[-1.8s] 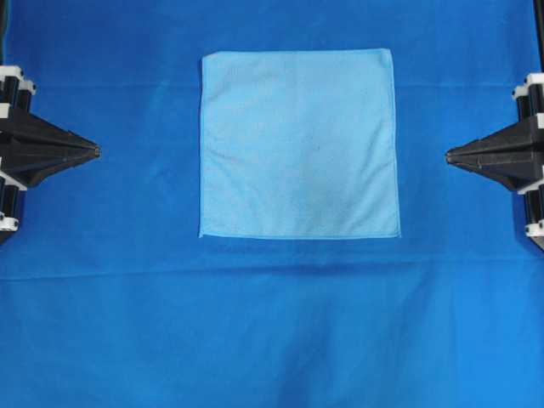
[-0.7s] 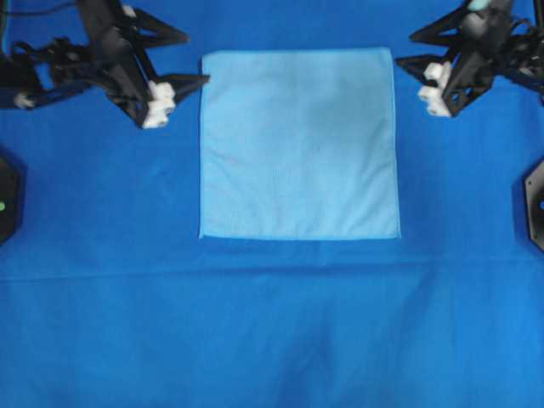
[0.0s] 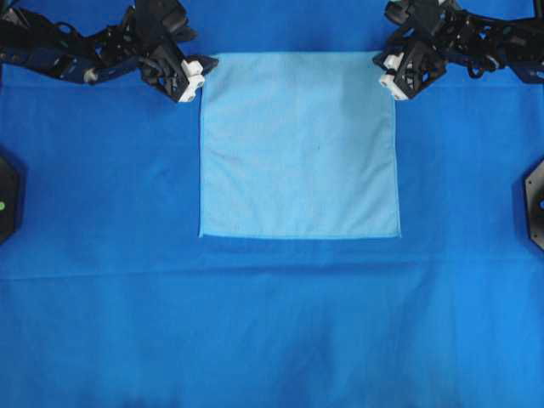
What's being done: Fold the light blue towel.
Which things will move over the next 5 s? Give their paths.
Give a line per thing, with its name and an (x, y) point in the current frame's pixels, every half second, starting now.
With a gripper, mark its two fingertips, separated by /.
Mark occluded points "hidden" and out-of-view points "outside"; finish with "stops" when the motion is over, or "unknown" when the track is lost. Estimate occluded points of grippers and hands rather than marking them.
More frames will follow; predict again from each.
light blue towel: (299, 144) (299, 143) (297, 131) (295, 136) (295, 153) (296, 169) (296, 175) (296, 175) (296, 175) (296, 174) (297, 167)
robot's left gripper: (197, 30)/(222, 63) (214, 55)/(218, 62) (210, 24)/(213, 31) (206, 47)/(210, 55) (207, 129)/(208, 137) (208, 187)/(208, 195) (210, 172)/(209, 212) (205, 158)/(205, 197) (212, 105)/(218, 143) (213, 112)/(219, 143) (211, 131)/(213, 138)
robot's right gripper: (369, 64)/(392, 30) (379, 58)/(387, 46) (378, 38)/(387, 26) (379, 48)/(388, 35) (383, 131)/(389, 117) (380, 178)/(386, 164) (371, 213)/(384, 170) (373, 204)/(383, 161) (384, 139)/(403, 100) (373, 148)/(389, 111) (380, 140)/(386, 127)

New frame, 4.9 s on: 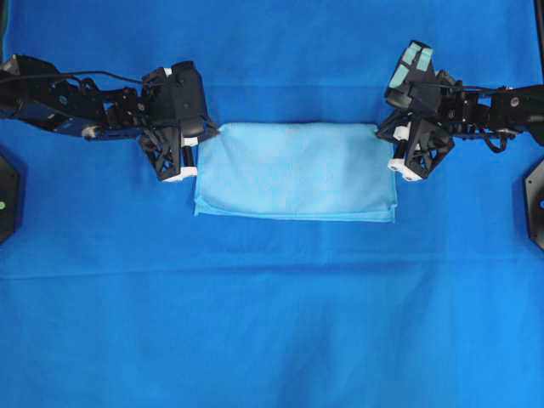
light blue towel: (296, 171) (300, 152) (303, 134) (309, 122) (322, 122) (331, 119) (370, 121) (406, 125) (352, 130) (326, 133) (304, 138)
robot's left gripper: (212, 129)/(213, 136) (208, 130)/(210, 137) (207, 99)/(208, 108) (205, 99)/(206, 108) (254, 172)/(254, 182) (328, 199)/(326, 209) (393, 202)/(392, 212) (435, 210)/(434, 219) (349, 210)/(349, 218) (306, 212)/(306, 220) (302, 213)/(300, 261)
robot's right gripper: (379, 138)/(385, 125) (382, 138)/(388, 124) (407, 98)/(415, 83) (413, 91)/(422, 76) (381, 31)/(390, 16) outside (371, 2)/outside (400, 11)/outside (319, 22)/(327, 7) (292, 25)/(299, 9) (287, 44)/outside

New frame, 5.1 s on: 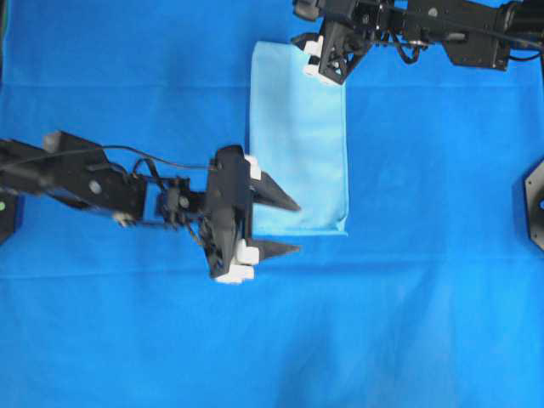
light blue towel: (299, 139) (299, 139) (299, 139) (299, 139) (299, 139) (299, 139) (299, 138) (299, 136) (297, 131) (296, 126) (294, 151)
robot's left gripper: (300, 205)/(299, 253) (249, 143)/(251, 193) (177, 98)/(183, 149) (187, 99)/(194, 148) (226, 51)/(241, 93) (246, 30)/(265, 63) (262, 51)/(267, 59) (265, 45)/(268, 51) (266, 21)/(270, 27) (264, 42)/(267, 50) (253, 139)/(253, 147)
robot's right gripper: (287, 44)/outside (319, 45)/outside (381, 100)/(396, 49) (379, 106)/(394, 58) (354, 65)/(374, 22) (331, 65)/(350, 27) (336, 58)/(343, 45) (337, 56)/(344, 42) (341, 31)/(349, 18) (346, 47)/(353, 31) (347, 132)/(352, 116)

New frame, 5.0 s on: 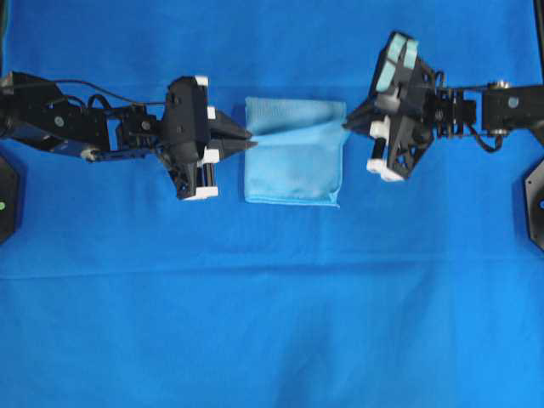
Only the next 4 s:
robot's left gripper: (253, 137)/(254, 145) (253, 175)/(253, 182) (254, 160)/(253, 200) (234, 142)/(233, 187) (143, 119)/(143, 172) (90, 133)/(89, 182) (88, 136)/(86, 184) stops
robot's right gripper: (347, 128)/(352, 112) (342, 167)/(345, 151) (338, 191)/(347, 150) (360, 165)/(370, 117) (427, 150)/(438, 95) (453, 168)/(461, 116) (449, 174)/(455, 122) stops

